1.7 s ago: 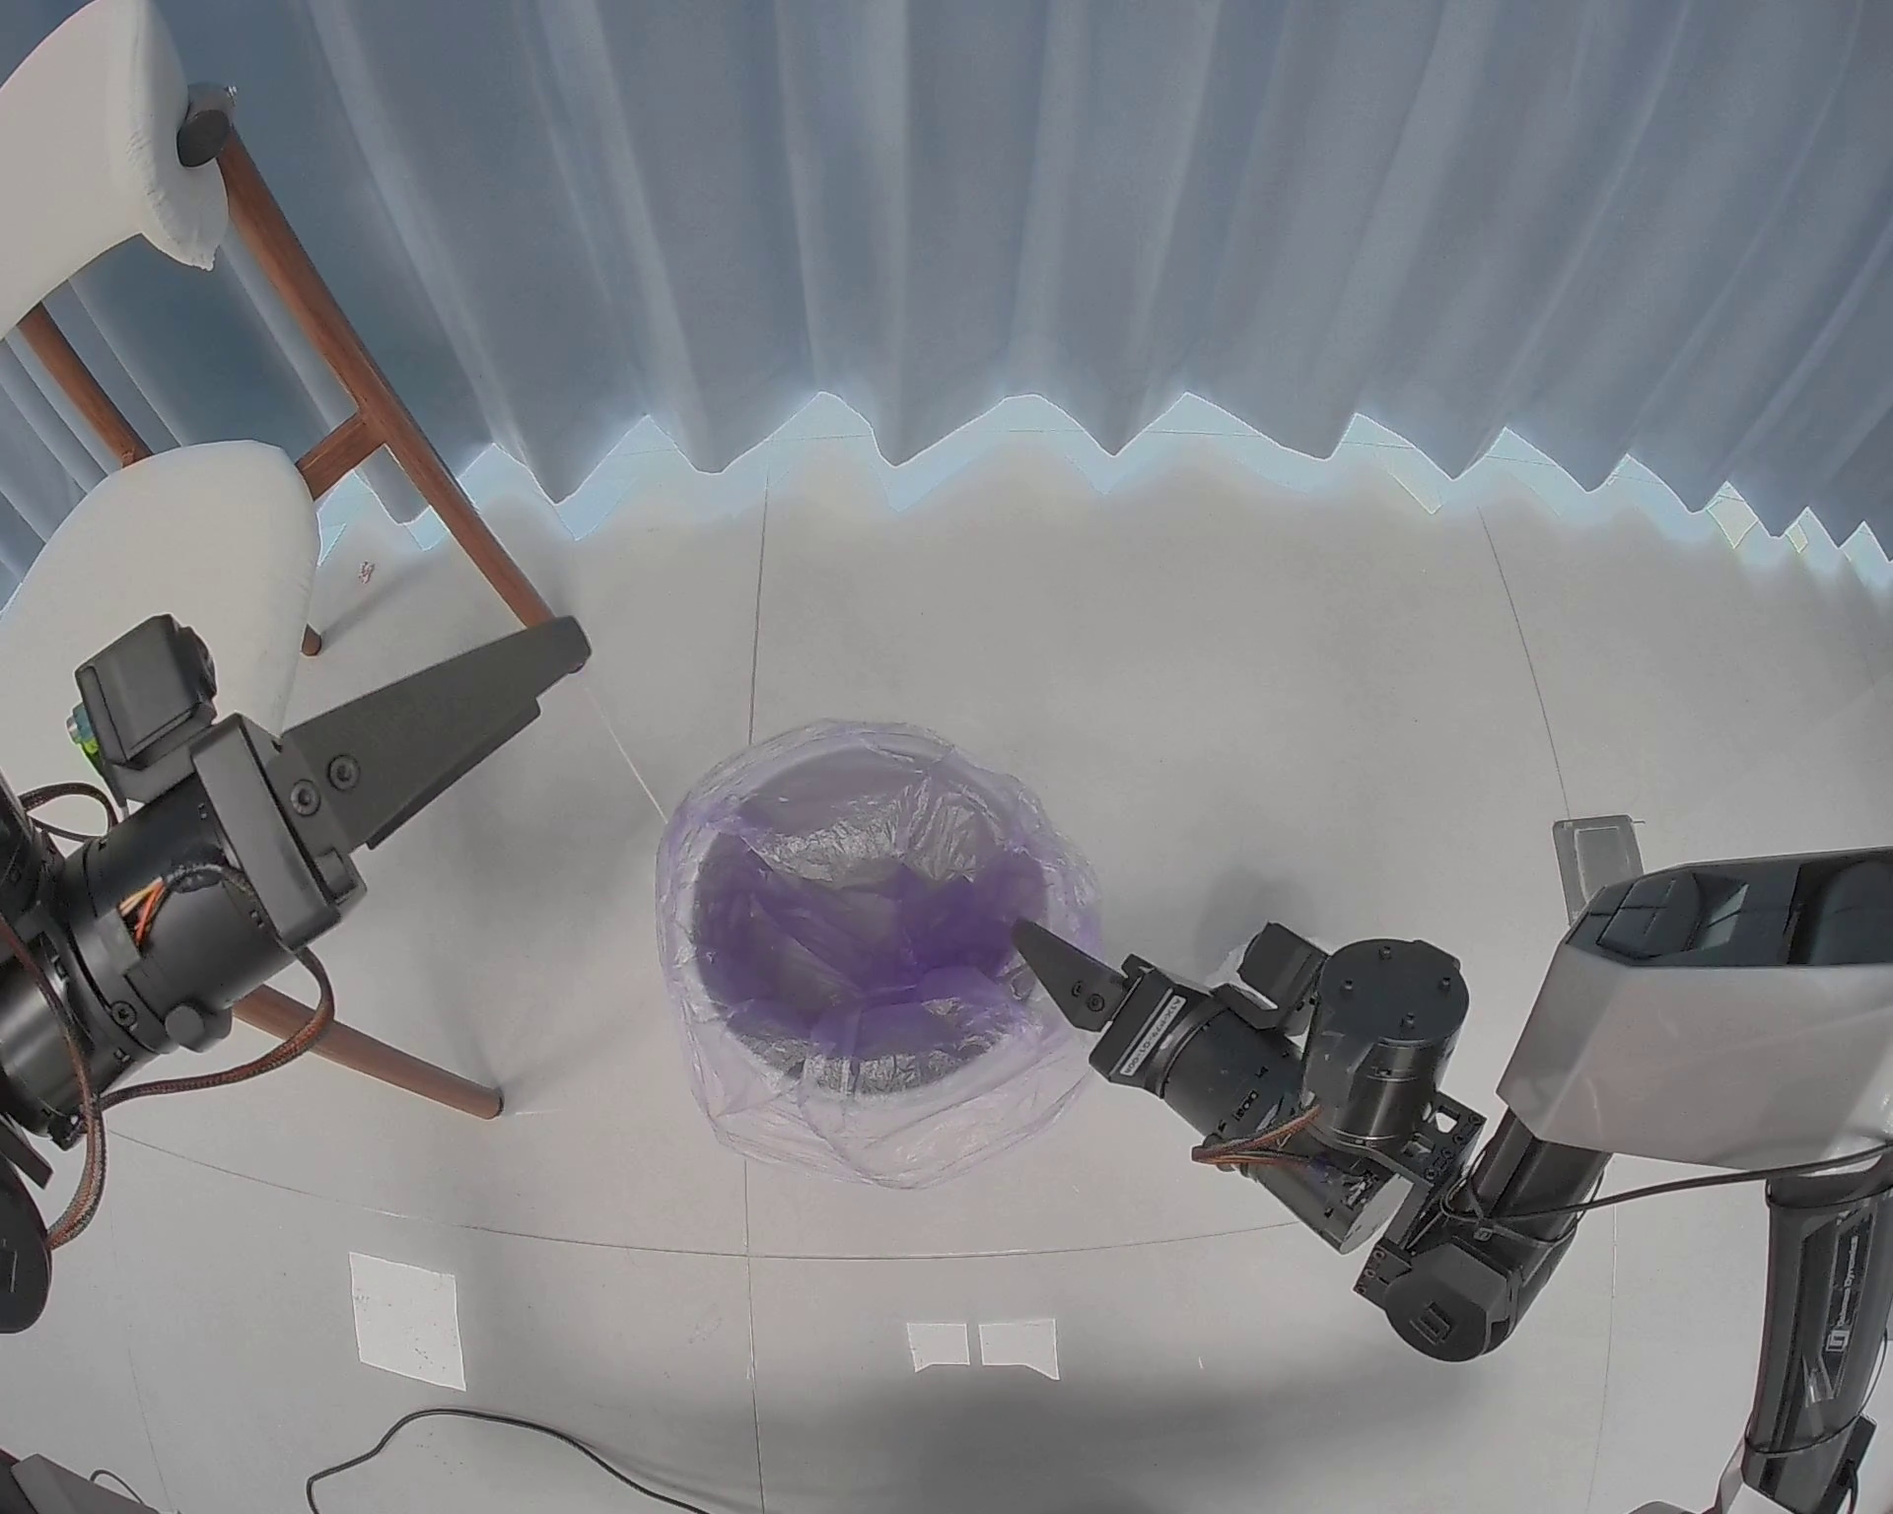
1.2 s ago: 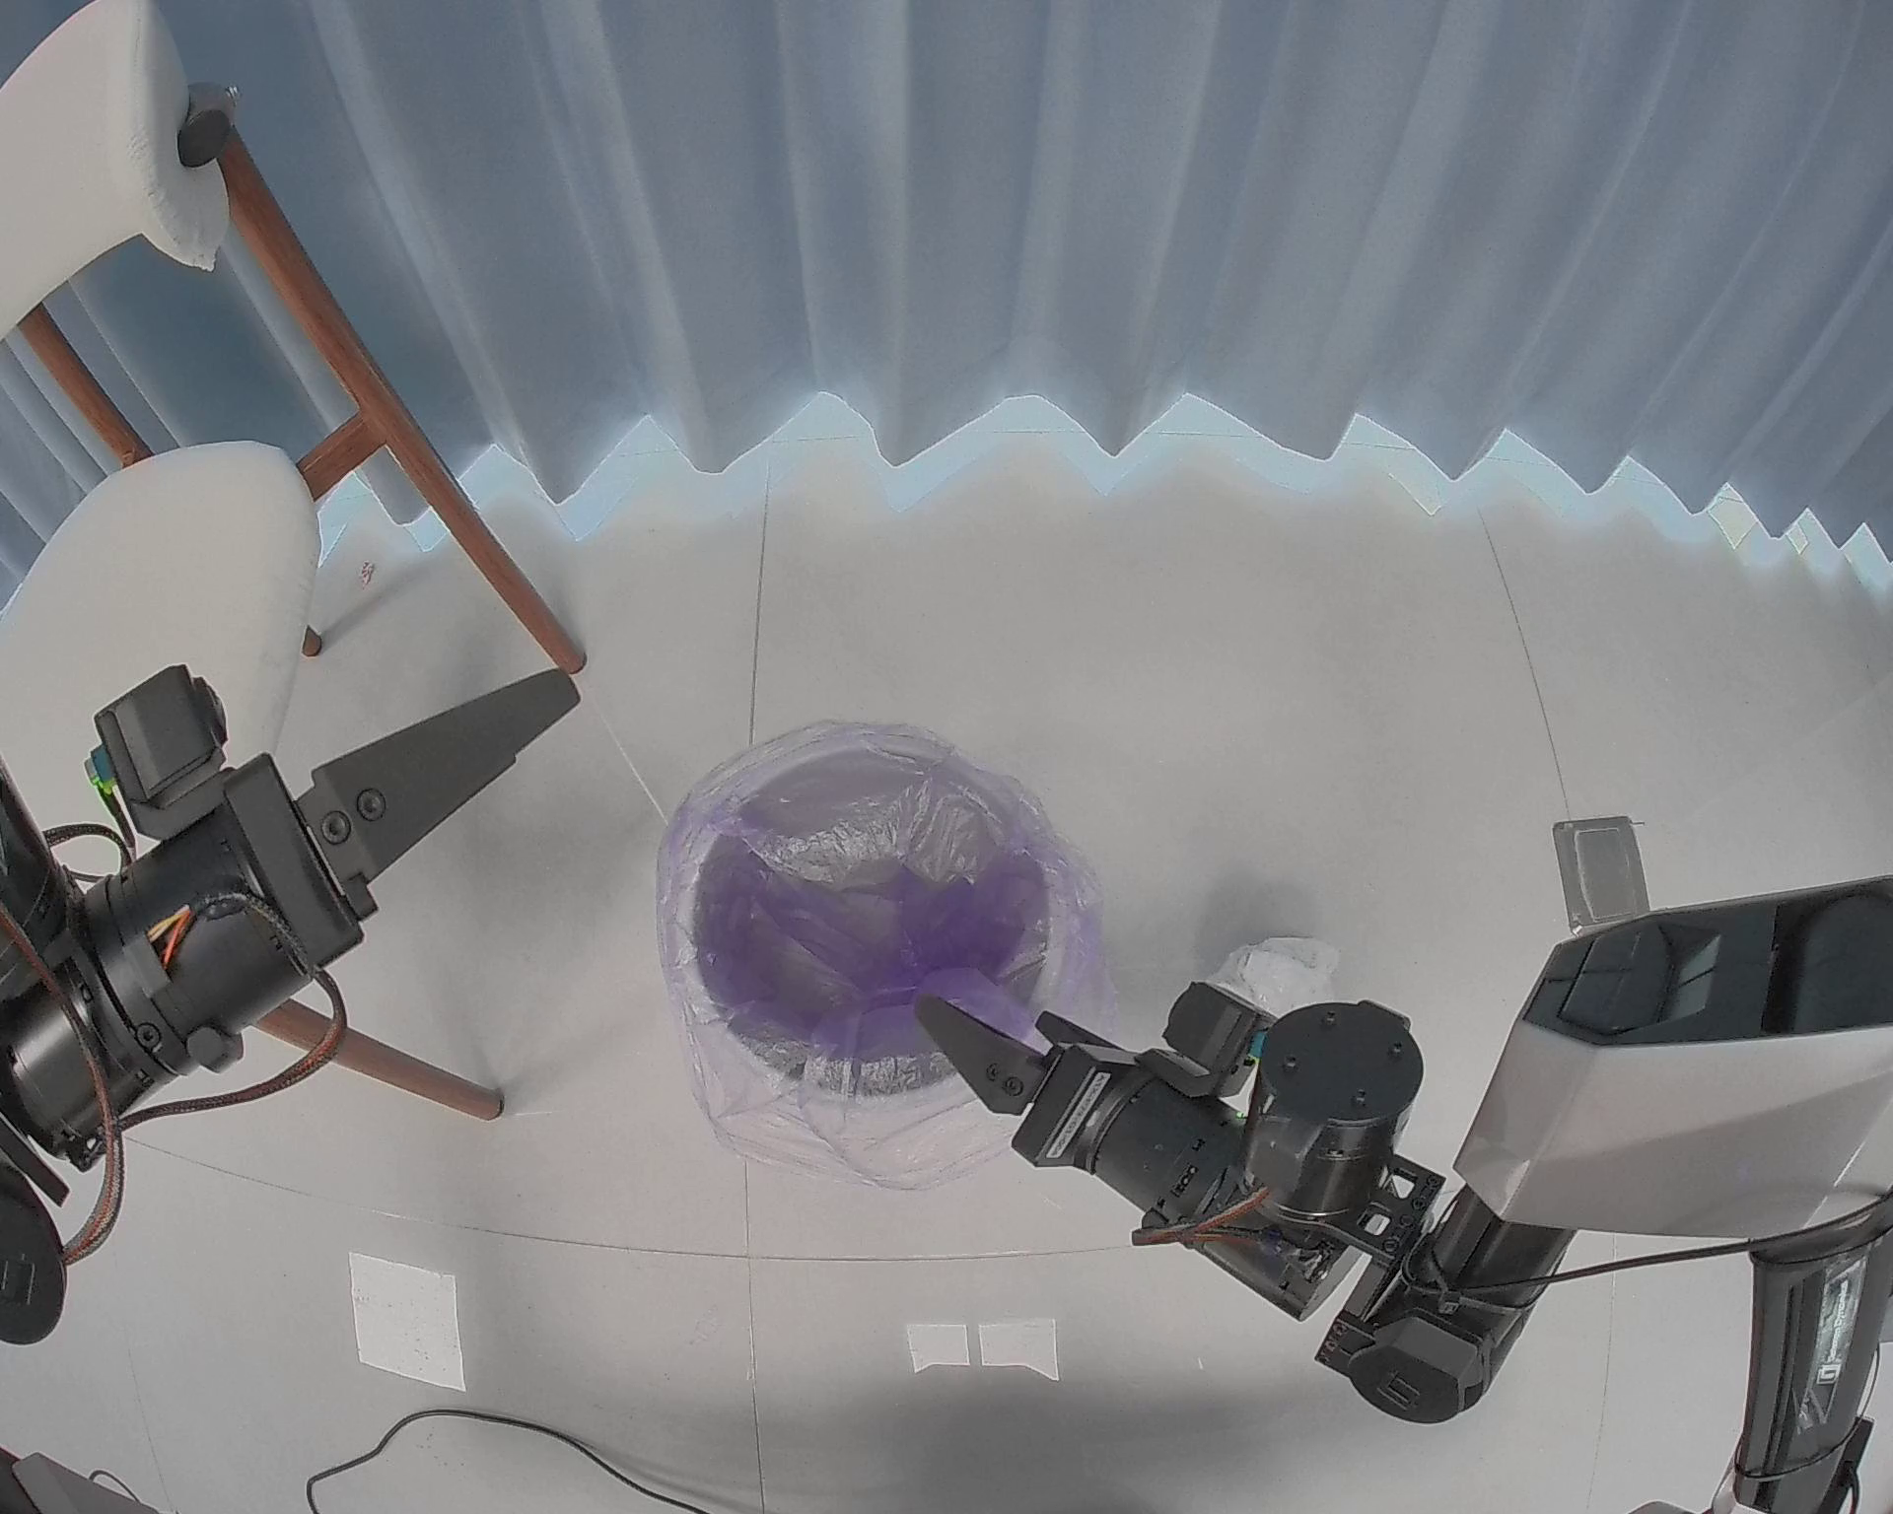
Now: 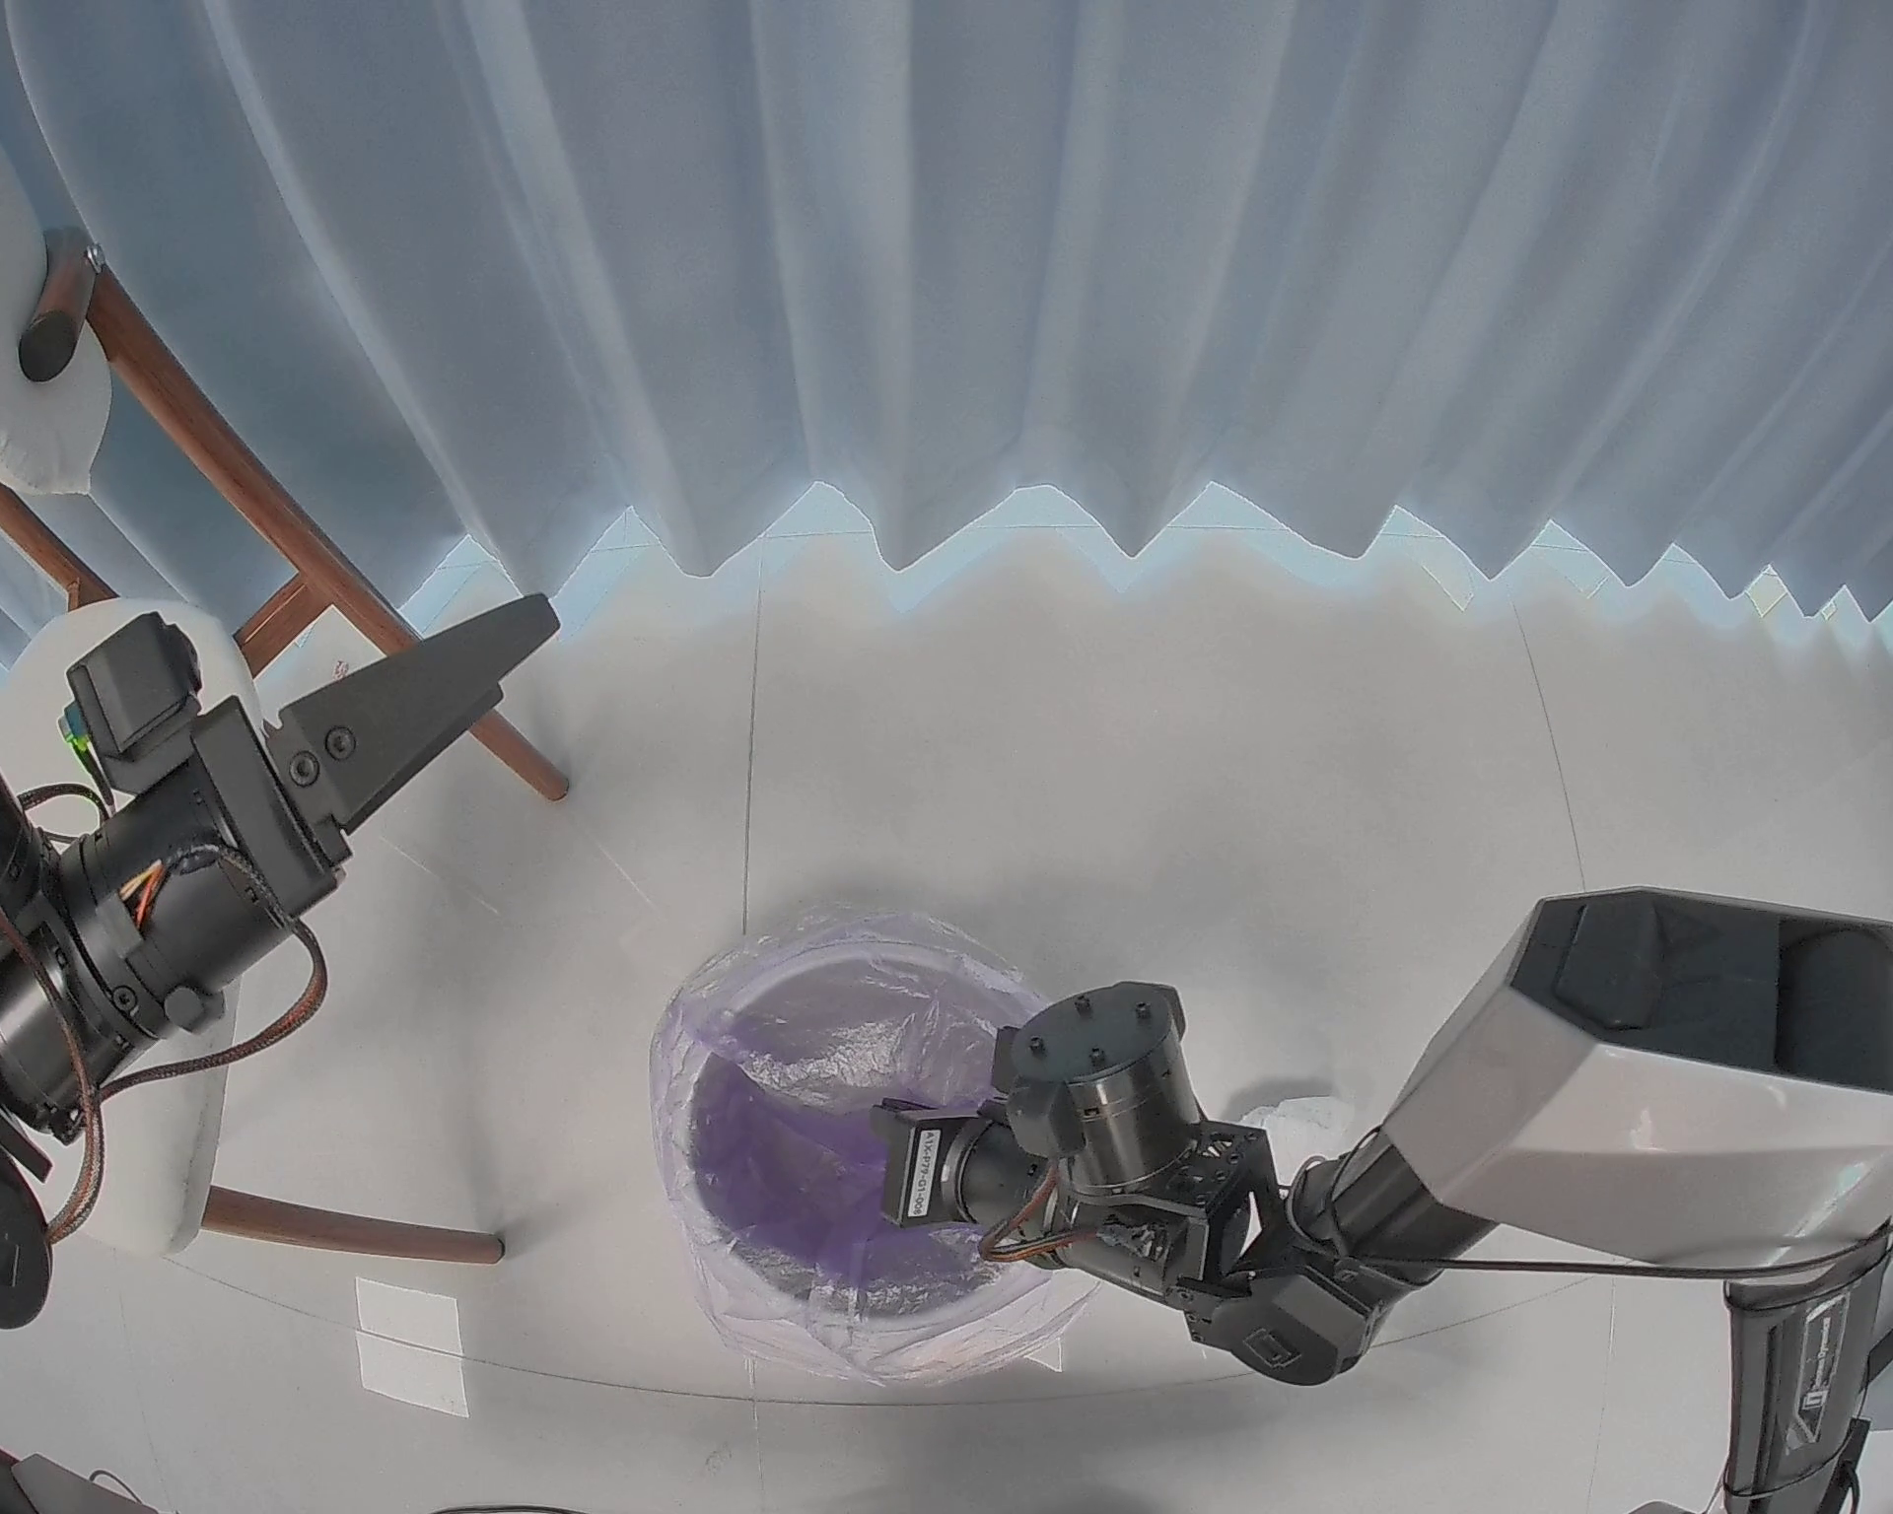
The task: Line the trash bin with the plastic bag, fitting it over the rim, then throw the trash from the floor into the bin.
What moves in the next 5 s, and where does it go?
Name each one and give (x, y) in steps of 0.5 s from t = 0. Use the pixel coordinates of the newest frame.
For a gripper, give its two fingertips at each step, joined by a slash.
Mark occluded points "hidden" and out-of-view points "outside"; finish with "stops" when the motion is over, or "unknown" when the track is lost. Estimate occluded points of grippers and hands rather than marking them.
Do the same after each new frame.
purple plastic bag: (879, 1144) (879, 1144) (893, 1150) (902, 1165) (907, 1162) (904, 1162) (899, 1162) (887, 1125) (787, 1042) (754, 1007) (723, 1014)
round trash bin: (870, 1130) (870, 1130) (890, 1147) (899, 1159) (907, 1147) (904, 1147) (899, 1147) (879, 1105) (769, 1019) (733, 985) (700, 994)
crumpled white paper: (1287, 1162) hidden hidden (1287, 1162) (1287, 1162) (1287, 1162) (1287, 1162) (1262, 1133) (1174, 1072) (1142, 1047) (1120, 1058)
robot's left gripper: (488, 682)/(536, 617) (488, 687)/(535, 625) (496, 696)/(541, 639) (495, 701)/(549, 662) (501, 705)/(556, 669) (503, 707)/(558, 672) (508, 705)/(563, 670) (487, 603)/(514, 528) (468, 582)/(495, 503) (412, 531)/(429, 441) (406, 529)/(421, 440)
robot's right gripper: (883, 1118)/(892, 1118) (880, 1113)/(888, 1113) (893, 1020)/(901, 1021) (917, 1079)/(925, 1079) (950, 1205)/(958, 1203) (865, 1073)/(873, 1072) (865, 1070)/(873, 1069) (1127, 919)/(1134, 920) (1156, 911)/(1210, 924) (1168, 967)/(1282, 973) (1129, 959)/(1240, 953)

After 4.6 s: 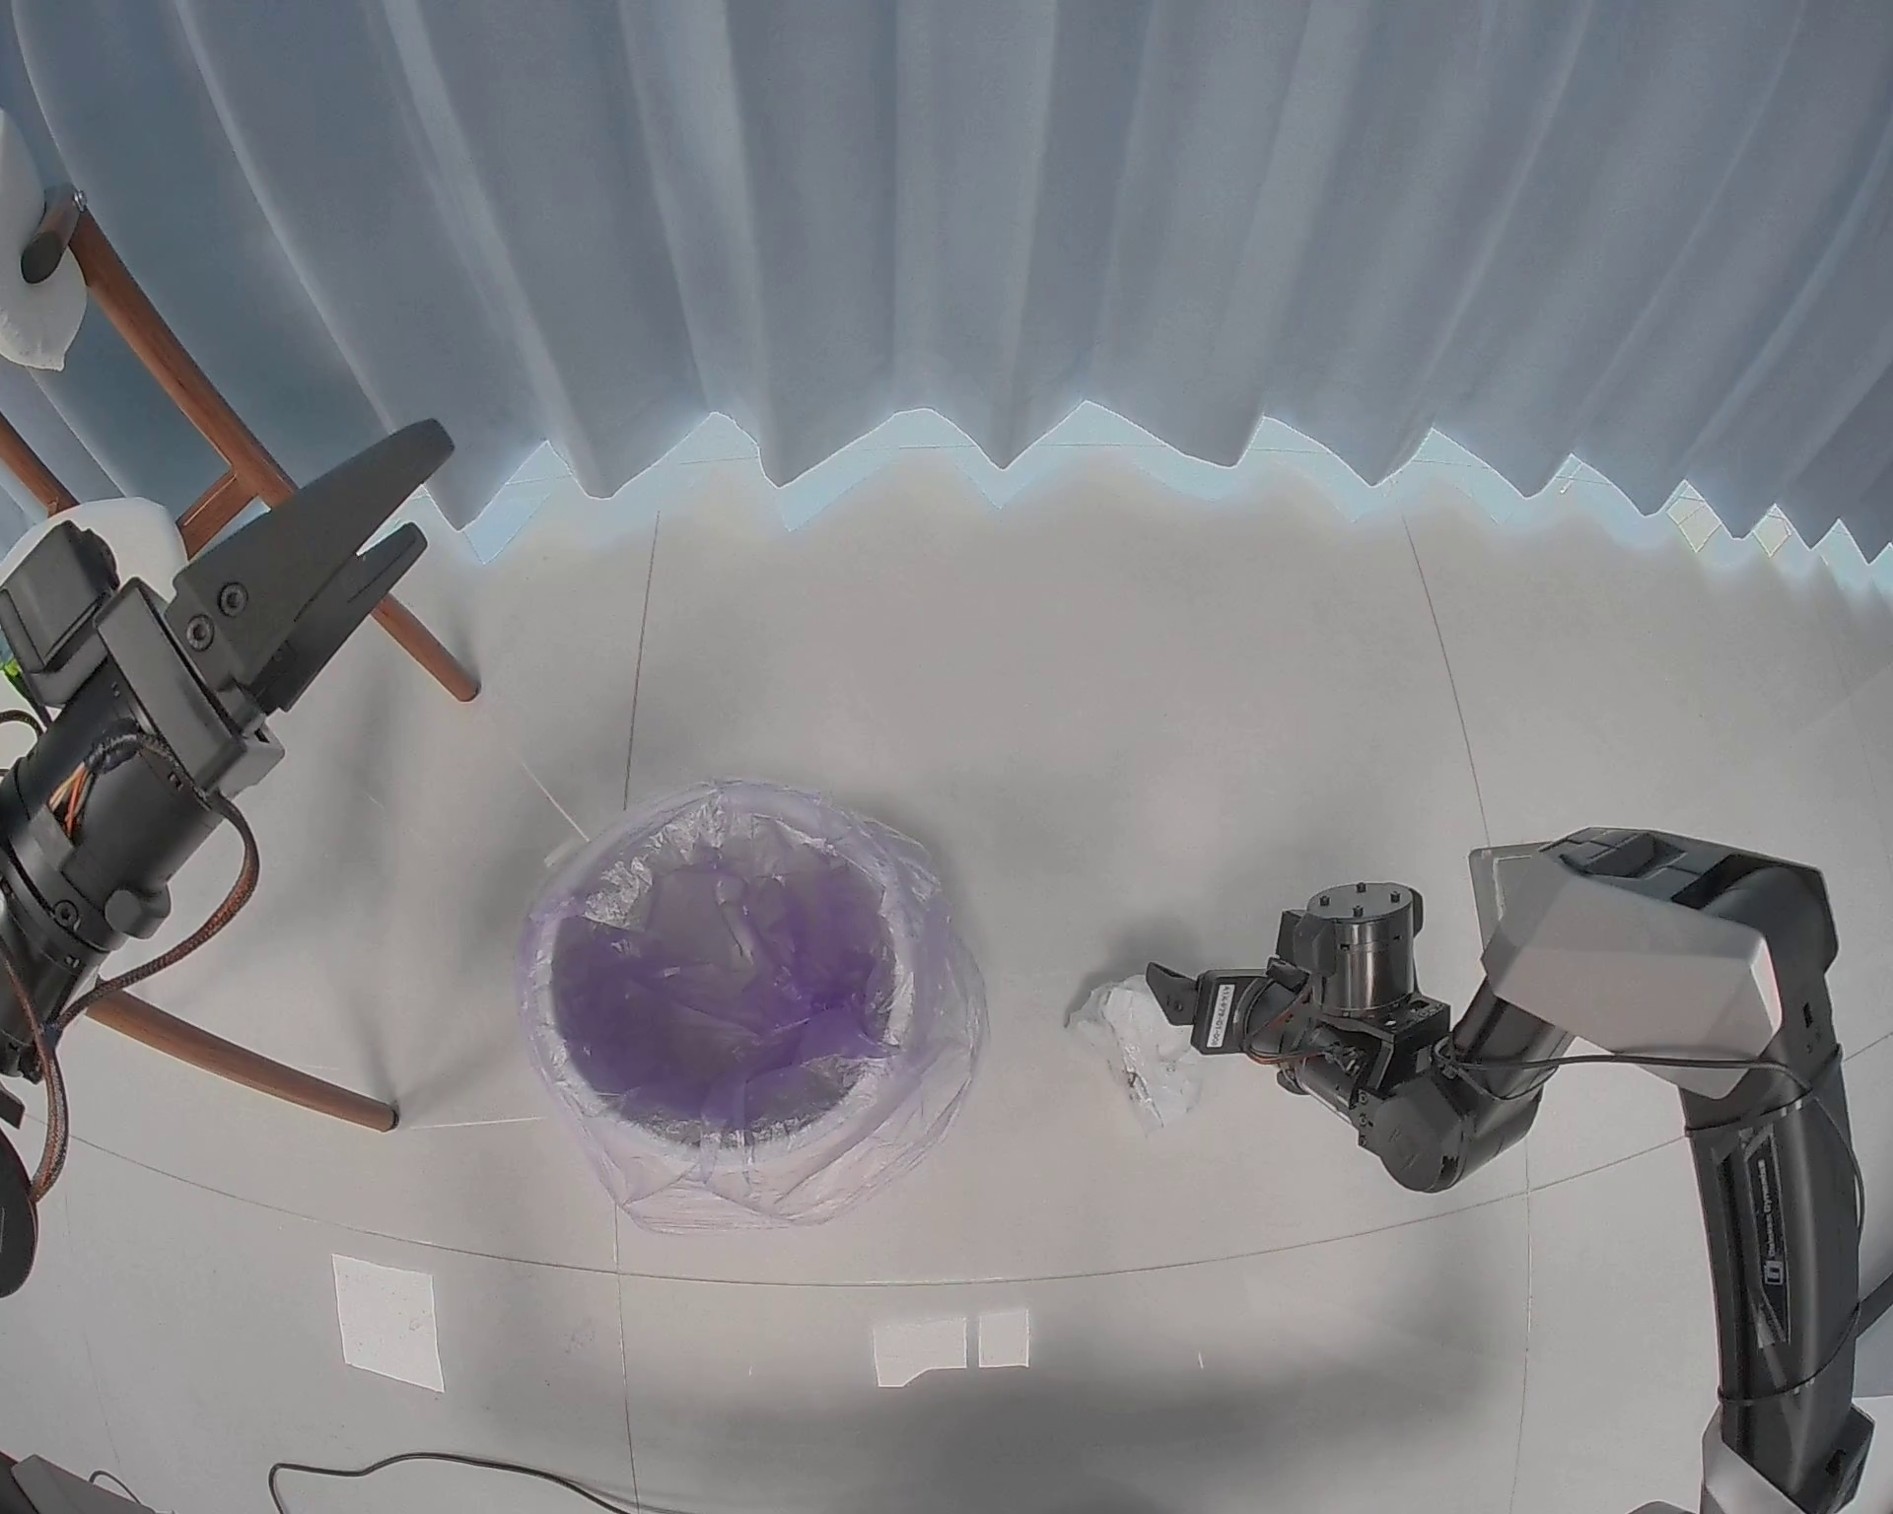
purple plastic bag: (751, 1002) (716, 1017) stops
round trash bin: (731, 982) (692, 997) stops
crumpled white paper: (1139, 1044) (1115, 1062) (1115, 1062) (1115, 1062) (1113, 1064) (1111, 1066) (1110, 1068) (1114, 1070) (1121, 1068) stops
robot's right gripper: (1160, 973)/(1274, 971) (1121, 948)/(1230, 942) (1098, 962)/(1205, 956) (1079, 985)/(1183, 979) (1079, 1007)/(1182, 999) (1075, 1012)/(1178, 1004) (1075, 1011)/(1178, 1004) (1086, 1019)/(1192, 1004) (1129, 1008)/(1154, 1005) (1131, 985)/(1138, 985) (1127, 992)/(1173, 991)

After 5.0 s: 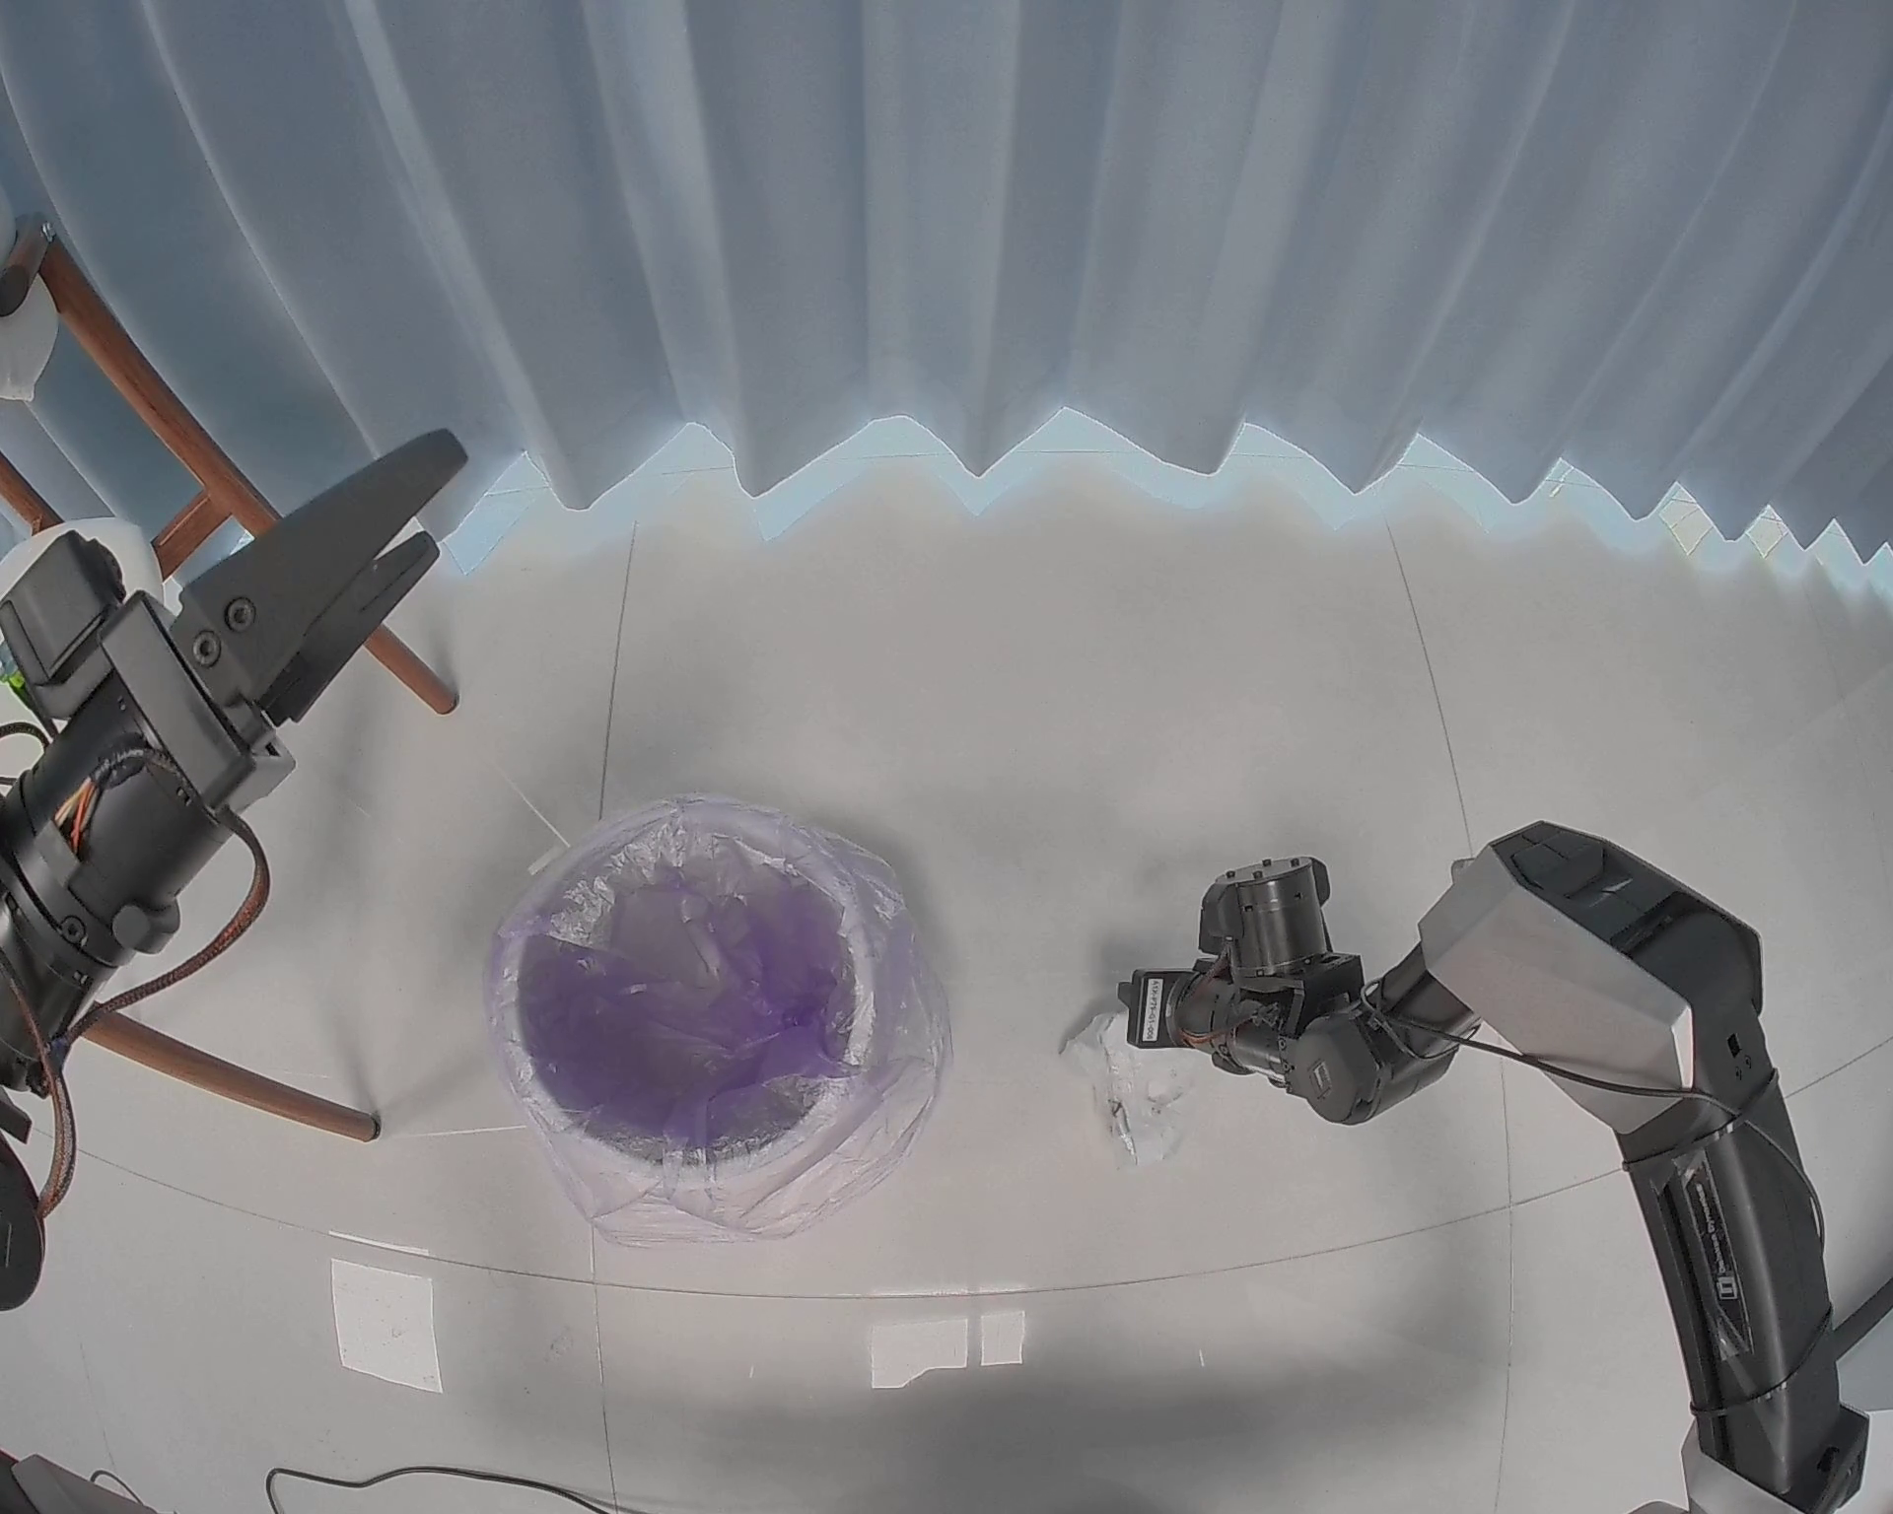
purple plastic bag: (716, 1017) (717, 988) (718, 958) (723, 941) (744, 971) (765, 1002) (827, 1036) (899, 1070) stops
round trash bin: (692, 997) (694, 965) (696, 933) (702, 915) (723, 949) (744, 984) (817, 1016) (902, 1047) stops
crumpled white paper: (1130, 1076) (1127, 1058) (1124, 1040) (1127, 1007) (1157, 912) (1186, 817) (1083, 921) (946, 1073) (933, 1062) (919, 1051) (916, 1050)
robot's left gripper: (420, 533)/(438, 442) (422, 501)/(442, 397) (430, 511)/(450, 410) (442, 526)/(461, 428) (433, 520)/(449, 421) (404, 565)/(431, 482) (433, 590)/(461, 528) (459, 617)/(486, 569) (480, 637)/(507, 599) (495, 655)/(526, 632) (497, 658)/(529, 636)
robot's right gripper: (1127, 992)/(1173, 991) (1084, 1001)/(1196, 996) (1083, 977)/(1192, 975) (1108, 1006)/(1176, 1005) (1160, 974)/(1173, 976) (1233, 758)/(1246, 761) (1113, 947)/(1128, 944) (980, 1029)/(996, 1024) (945, 1006)/(962, 1001) (946, 1023)/(962, 1018) (883, 1029)/(991, 994)

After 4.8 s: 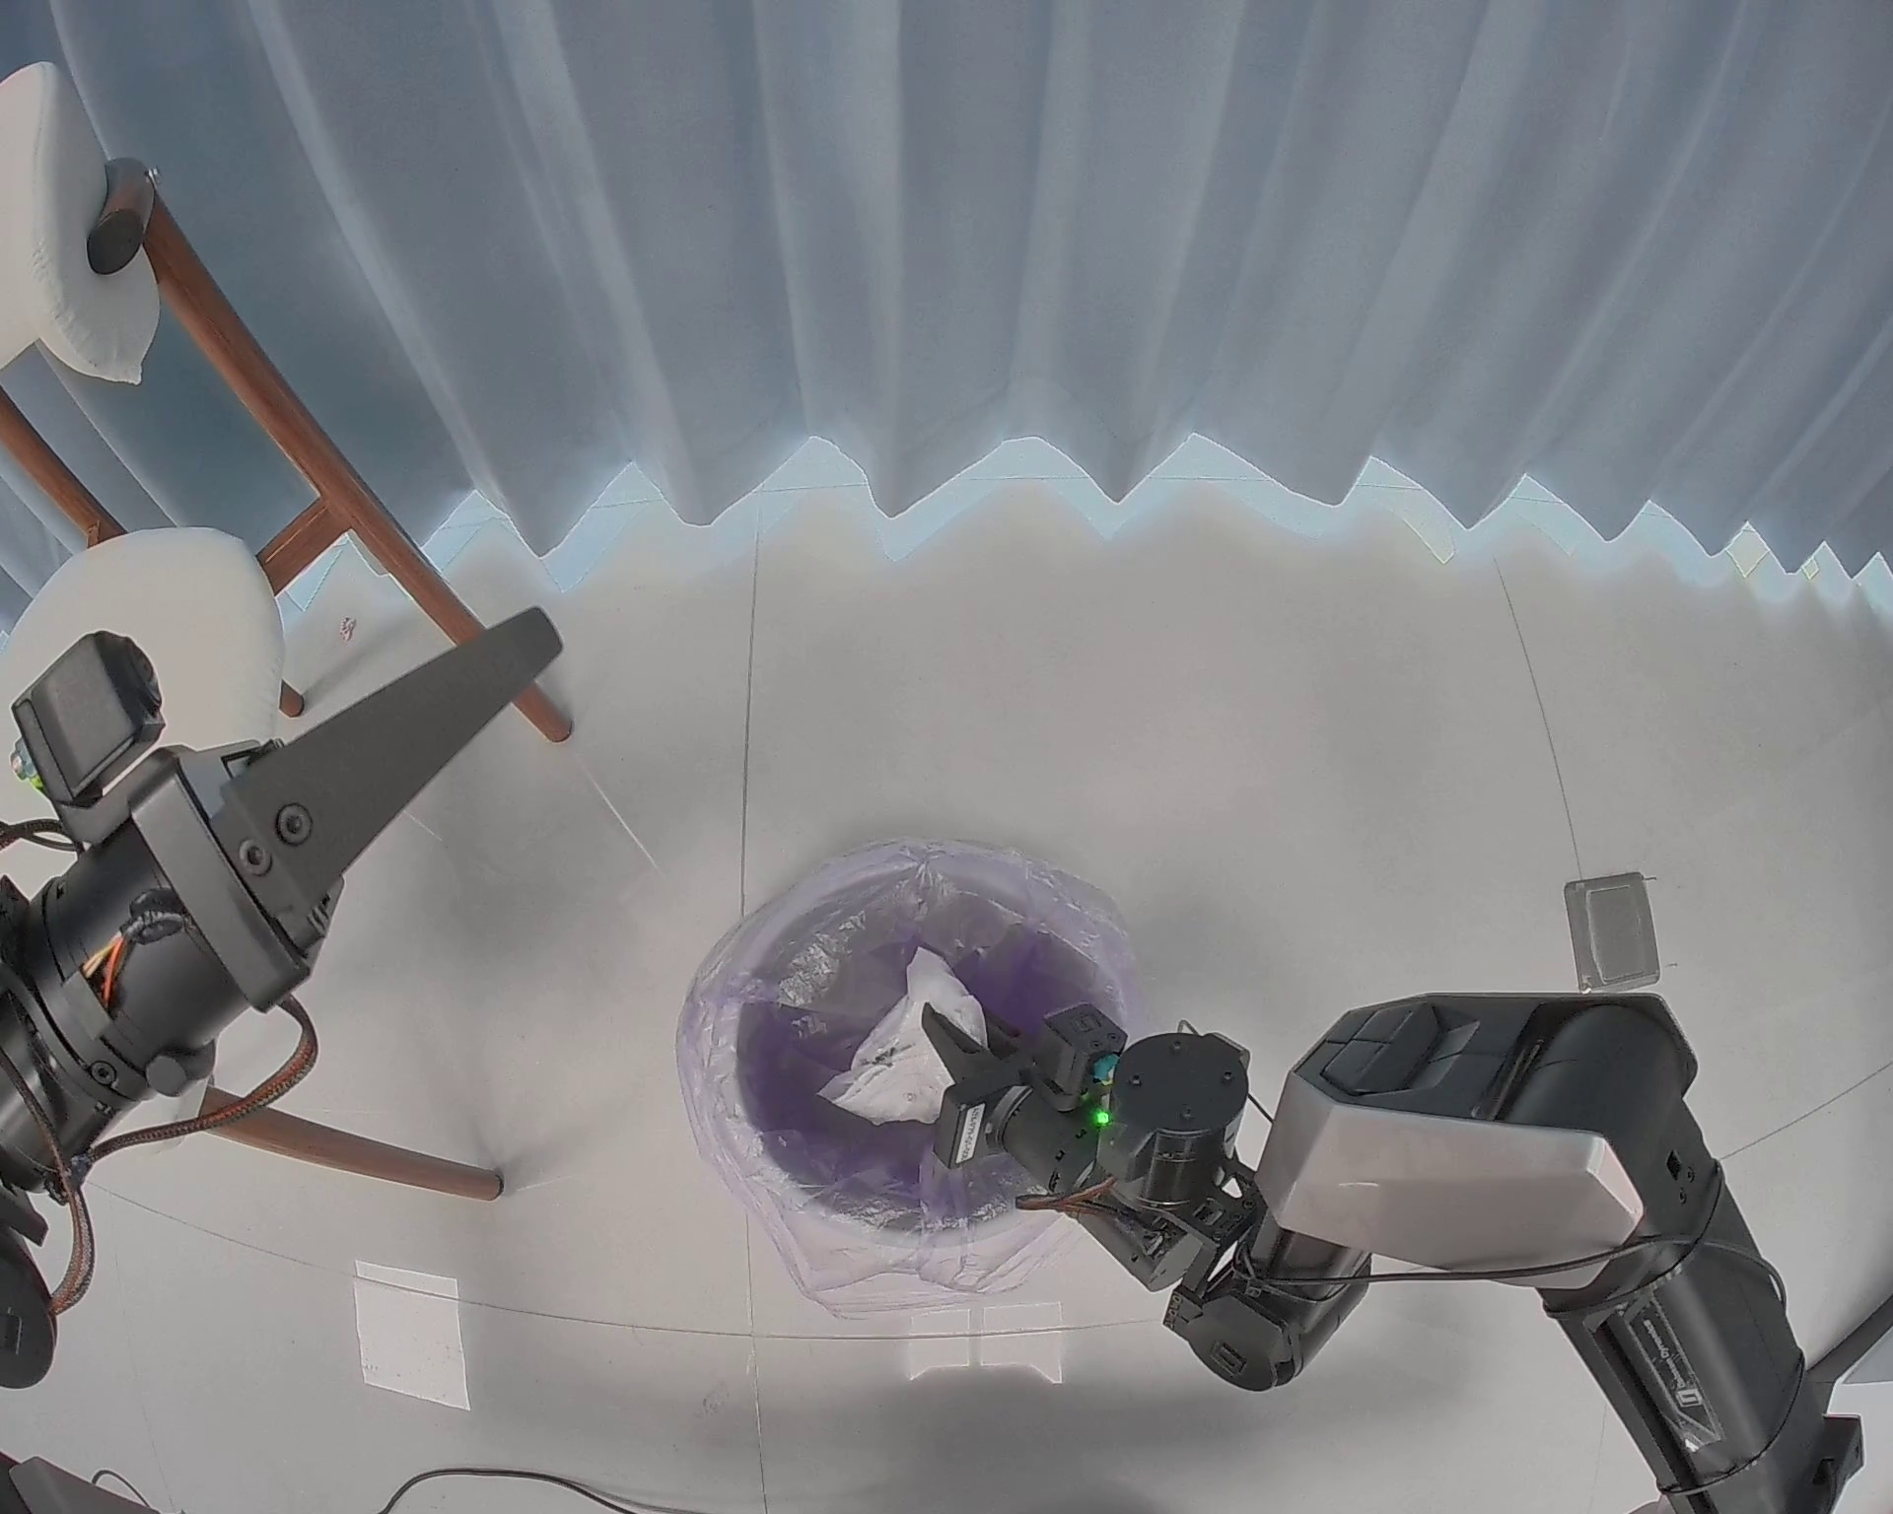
robot's left gripper: (496, 658)/(529, 634) (495, 654)/(527, 630) (489, 652)/(530, 647) (350, 566)/(349, 547) outside (145, 1257)/(280, 1389) (83, 1254)/(214, 1321) (22, 1247)/(154, 1285) (66, 1265)/(185, 1310) (92, 1275)/(224, 1344) (90, 1274)/(221, 1341)
robot's right gripper: (935, 1015)/(958, 1007) (848, 1037)/(990, 989) (1184, 808)/(1341, 780) (1638, 855)/(1754, 833) (1783, 1132)/(1879, 1080) (1781, 1249)/(1883, 1178) (1848, 1207)/outside (1845, 1208)/outside (1836, 1215)/outside (1826, 1223)/outside (1808, 1241)/outside

